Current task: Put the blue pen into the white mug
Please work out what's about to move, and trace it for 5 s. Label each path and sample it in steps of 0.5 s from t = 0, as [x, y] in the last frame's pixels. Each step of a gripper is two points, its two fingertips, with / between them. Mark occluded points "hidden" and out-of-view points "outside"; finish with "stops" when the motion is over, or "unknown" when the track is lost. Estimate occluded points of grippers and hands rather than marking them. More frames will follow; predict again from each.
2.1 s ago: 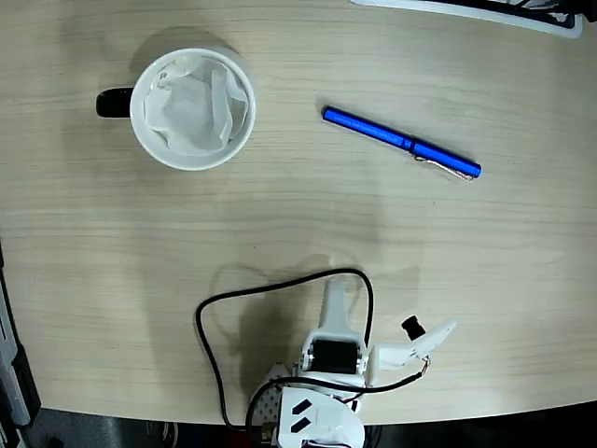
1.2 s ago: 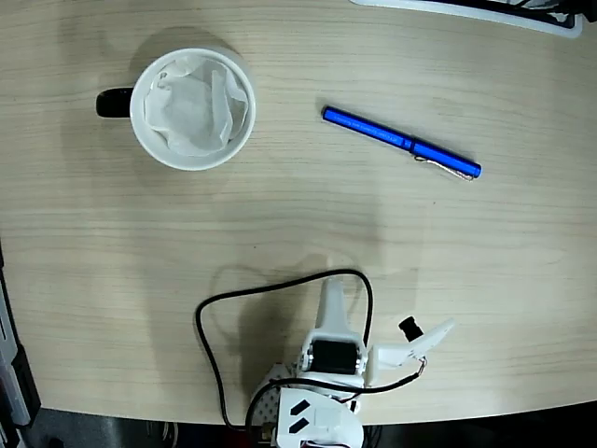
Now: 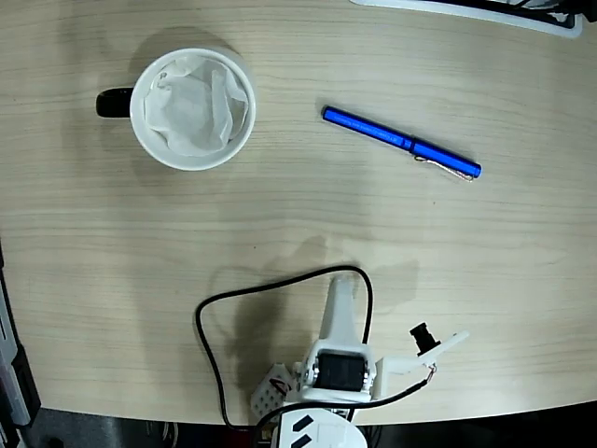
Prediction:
blue pen: [402, 142] [402, 142] [402, 142] [402, 142] [402, 142] [402, 142] [406, 134] [410, 127] [418, 121] [433, 130] [460, 168]
gripper: [337, 278]/[337, 278] [376, 273]/[379, 271] [435, 230]/[446, 221] [440, 192]/[469, 163] [434, 177]/[460, 147] [446, 167]/[472, 139] [457, 158]/[475, 140] [458, 158]/[465, 151] [463, 157]/[471, 150] [479, 163]/[487, 157] [528, 195]/[535, 192]

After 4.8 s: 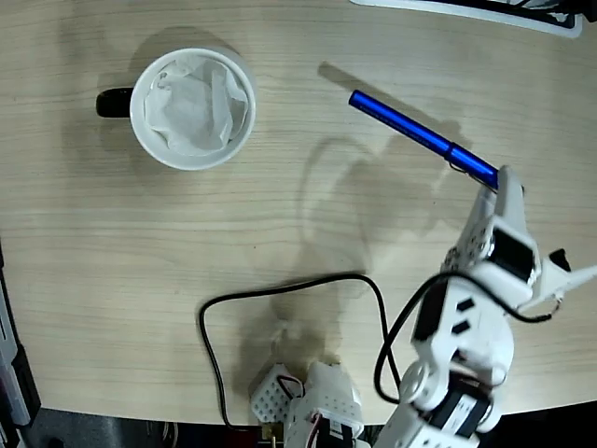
blue pen: [437, 144] [488, 203] [363, 224] [241, 241] [210, 165] [197, 142] [198, 148] [200, 153] stops
gripper: [498, 178]/[506, 173] [585, 256]/[587, 259] [402, 277]/[387, 284] [273, 286]/[253, 292] [227, 188]/[210, 194] [210, 149]/[194, 153] [215, 140]/[156, 156] [221, 178]/[122, 210] [277, 280]/[276, 281] [395, 255]/[395, 255] [352, 255]/[352, 255]

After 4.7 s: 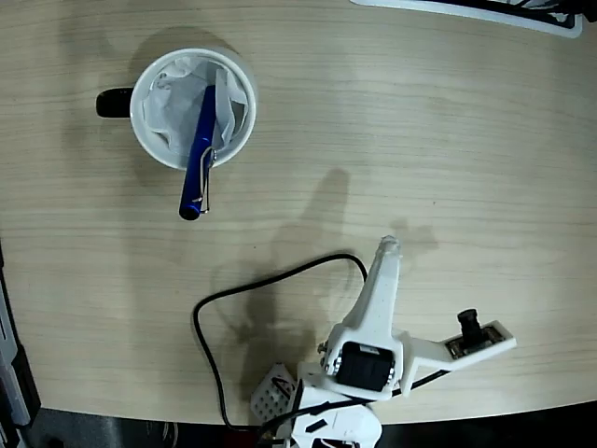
gripper: [387, 245]/[387, 245] [331, 264]/[331, 264] [319, 279]/[319, 279] stops

